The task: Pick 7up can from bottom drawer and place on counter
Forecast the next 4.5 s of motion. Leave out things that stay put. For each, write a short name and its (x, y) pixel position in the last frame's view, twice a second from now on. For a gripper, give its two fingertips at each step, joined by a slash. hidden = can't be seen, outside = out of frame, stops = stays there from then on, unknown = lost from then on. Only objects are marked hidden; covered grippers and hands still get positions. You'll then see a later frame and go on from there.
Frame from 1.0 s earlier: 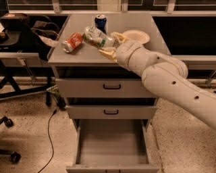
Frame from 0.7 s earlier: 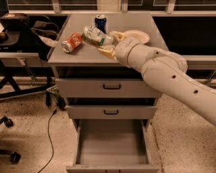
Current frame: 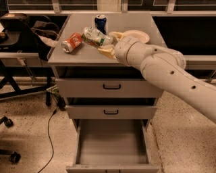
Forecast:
white and green 7up can: (97, 38) (101, 31) (101, 19) (102, 21) (106, 25) (109, 31) (109, 37) (109, 39) (110, 42) (110, 47)
robot gripper: (98, 49)/(109, 33) (101, 42)/(114, 28) (100, 30)/(115, 17) (102, 32)/(117, 19) (105, 36)/(120, 24) (108, 40)/(123, 30) (107, 46)/(122, 36) (107, 47)/(122, 38) (107, 48)/(124, 38) (106, 48)/(128, 36)

